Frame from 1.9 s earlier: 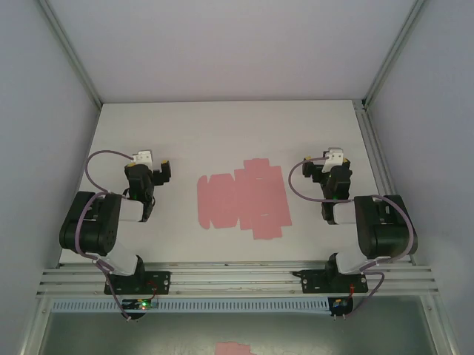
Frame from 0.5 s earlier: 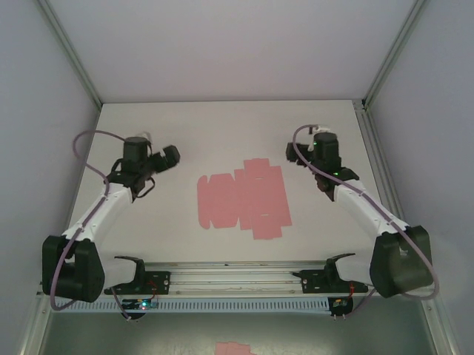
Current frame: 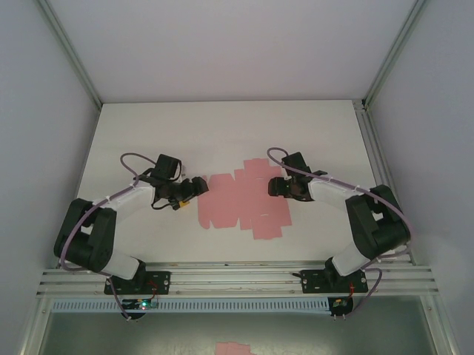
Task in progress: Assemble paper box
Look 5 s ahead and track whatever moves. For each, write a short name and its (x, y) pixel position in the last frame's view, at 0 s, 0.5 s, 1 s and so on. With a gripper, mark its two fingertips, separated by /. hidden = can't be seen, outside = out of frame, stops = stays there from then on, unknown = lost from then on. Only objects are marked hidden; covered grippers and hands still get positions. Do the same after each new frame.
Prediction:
pink paper box blank: (244, 198) (245, 198) (241, 199) (242, 199) (245, 191) (243, 182) (238, 171) (235, 157) (229, 150) (225, 146) (222, 150)
robot's left gripper: (190, 200)/(207, 190) (200, 203)/(215, 195) (191, 201)/(208, 194) (192, 209)/(206, 202) (202, 202)/(212, 195) (224, 177)/(227, 175) (210, 180)/(210, 180) (199, 172)/(199, 172) (192, 174)/(192, 174) (188, 171)/(188, 171) (191, 165)/(192, 165)
robot's right gripper: (272, 188)/(288, 189) (274, 189)/(287, 191) (275, 189)/(288, 191) (278, 190)/(286, 191) (278, 187)/(285, 189) (268, 181)/(273, 182) (270, 186)/(280, 188) (285, 176)/(299, 167) (277, 157)/(279, 153) (275, 149)/(275, 148) (263, 146)/(263, 146)

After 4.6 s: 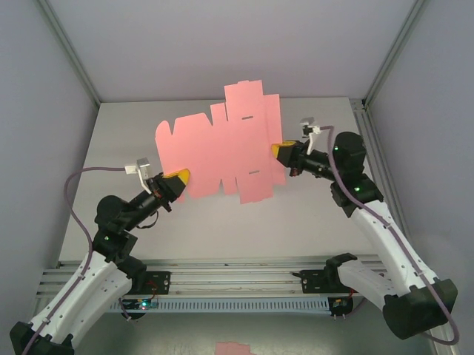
pink paper box blank: (224, 145) (222, 151) (221, 158) (233, 170) (241, 192) (242, 198) (241, 200) (242, 201) (242, 202) (241, 201) (238, 196)
robot's left gripper: (188, 170)/(188, 170) (193, 165)/(193, 165) (172, 181)/(194, 177) (166, 185)/(190, 184) (174, 176)/(197, 180) (180, 181)/(204, 185) (188, 172)/(210, 182) (207, 150)/(222, 165) (214, 159)/(222, 171) (222, 160)/(225, 164) (223, 155)/(225, 158)
robot's right gripper: (272, 147)/(272, 147) (259, 147)/(259, 147) (253, 146)/(253, 146) (254, 157)/(254, 157) (251, 165)/(251, 164) (249, 166)/(249, 166) (249, 166)/(249, 166) (251, 169)/(251, 168) (251, 168)/(251, 168) (249, 168)/(249, 168) (248, 163)/(249, 163)

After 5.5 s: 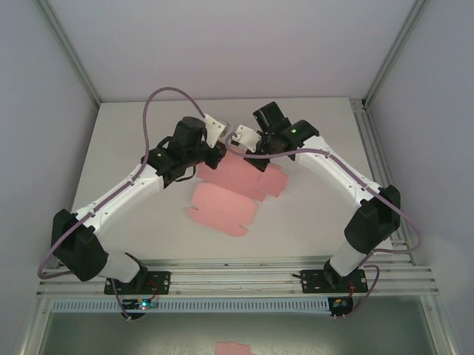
pink paper box blank: (234, 189) (226, 184) (224, 183) (225, 176) (223, 178) (222, 180) (226, 181) (230, 182) (228, 184) (223, 183) (219, 185)
robot's left gripper: (223, 143)/(226, 145) (224, 136)/(231, 137) (216, 144)/(237, 144) (164, 157)/(189, 159) (188, 167)/(203, 173) (197, 166)/(202, 169) (197, 167)/(202, 170) (204, 169)/(206, 170) (203, 169)/(208, 170) (190, 166)/(210, 169) (139, 164)/(165, 156)

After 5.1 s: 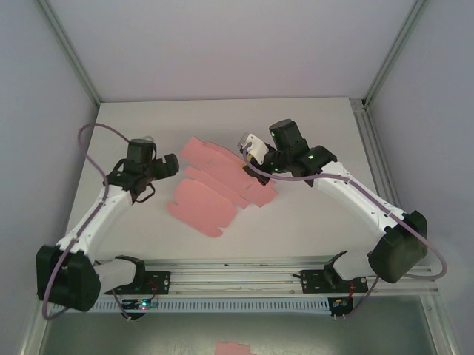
pink paper box blank: (218, 186) (222, 187) (226, 192) (227, 194) (240, 189) (240, 189) (241, 189) (242, 189) (242, 189) (244, 189) (247, 190)
robot's left gripper: (147, 167)/(172, 160) (177, 171)/(195, 170) (185, 174)/(204, 176) (186, 174)/(207, 174) (150, 177)/(177, 169) (156, 177)/(179, 167) (188, 167)/(208, 161) (198, 168)/(220, 165) (154, 159)/(178, 150) (186, 159)/(198, 156) (210, 174)/(220, 176)

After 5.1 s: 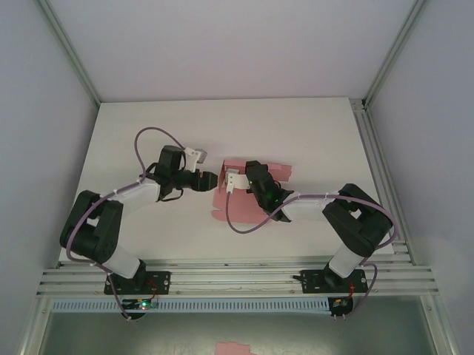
robot's left gripper: (209, 176)/(220, 179) (213, 175)/(222, 178) (219, 172)/(224, 174) (220, 172)/(221, 172) (216, 169)/(216, 169) (203, 176)/(218, 172) (174, 170)/(196, 162) (216, 173)/(228, 176) (229, 175)/(237, 179) (232, 172)/(239, 177) (230, 176)/(237, 182)
robot's right gripper: (249, 163)/(249, 163) (250, 162)/(250, 162) (251, 163)/(251, 163) (250, 162)/(250, 162) (249, 163)/(249, 163) (253, 162)/(253, 162) (253, 163)/(253, 163) (255, 163)/(255, 162) (255, 165)/(255, 165) (256, 164)/(256, 164) (259, 173)/(259, 173)

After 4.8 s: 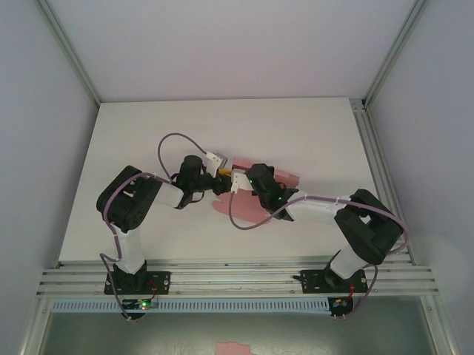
pink paper box blank: (253, 191) (255, 192) (256, 191) (257, 190) (260, 191) (262, 193) (264, 194) (261, 190) (253, 182) (253, 185) (255, 192)
robot's left gripper: (232, 172)/(238, 177) (231, 175)/(238, 180) (235, 171)/(243, 177) (243, 168)/(248, 173) (250, 167)/(250, 167) (249, 167)/(250, 167) (250, 177)/(250, 177) (253, 164)/(253, 164) (244, 150)/(245, 150) (242, 162)/(242, 163) (235, 163)/(235, 163)
robot's right gripper: (257, 168)/(257, 168) (260, 171)/(260, 171) (261, 169)/(261, 169) (263, 170)/(263, 170) (265, 171)/(265, 171) (263, 176)/(265, 170) (263, 153)/(287, 135) (267, 164)/(288, 155) (261, 157)/(282, 148) (276, 153)/(300, 146) (294, 147)/(322, 138)

